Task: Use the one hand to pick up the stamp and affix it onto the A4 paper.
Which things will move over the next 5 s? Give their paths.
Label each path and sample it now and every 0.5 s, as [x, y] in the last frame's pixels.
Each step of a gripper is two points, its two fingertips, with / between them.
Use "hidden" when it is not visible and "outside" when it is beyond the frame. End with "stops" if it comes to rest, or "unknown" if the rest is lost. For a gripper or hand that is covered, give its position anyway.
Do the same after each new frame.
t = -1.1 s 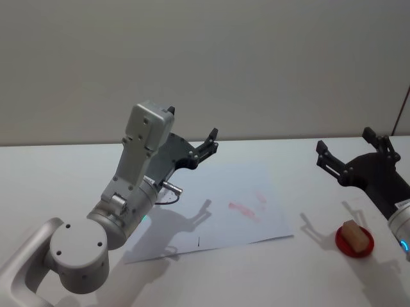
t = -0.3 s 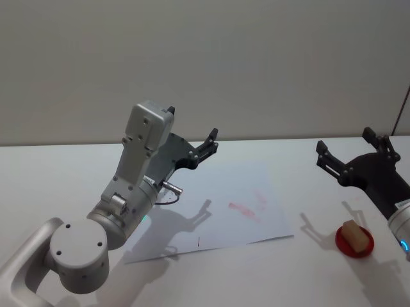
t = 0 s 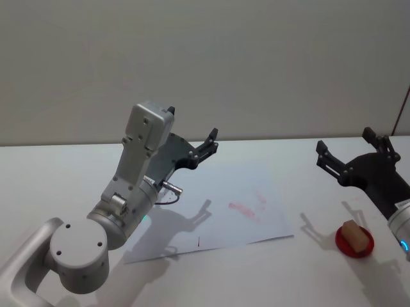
tan rectangular stamp: [355, 236] [355, 236] [355, 236] [355, 236] [355, 236] [355, 236] [354, 234] [354, 230] [336, 199] [298, 194] [263, 196]
robot's right gripper: [321, 146]/[364, 132] [334, 155]/[378, 142] [355, 192]/[398, 180] [349, 225]/[389, 213] [344, 241]/[383, 227] [339, 239]/[370, 226] [346, 235]/[359, 229] [349, 233]/[358, 229] [335, 198]/[344, 194] [295, 180]/[302, 175] [257, 201]/[263, 196]

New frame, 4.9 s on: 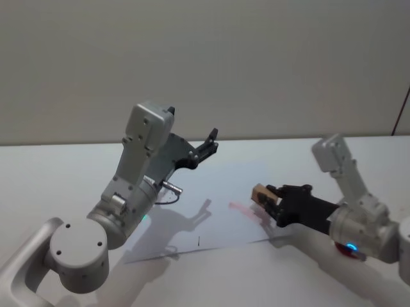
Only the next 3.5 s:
tan rectangular stamp: [265, 196] [257, 192] [250, 188] [261, 180] [301, 164] [330, 184] [355, 213] [370, 231]
white A4 paper: [206, 208] [203, 206] [199, 204] [197, 203] stops
robot's right gripper: [262, 196]/[268, 190] [248, 209]/[253, 204] [243, 208]/[248, 203] [249, 167]/[256, 161] [297, 156]/[305, 151] [351, 199]/[360, 196] [365, 227]/[374, 224] [362, 232]/[376, 226]

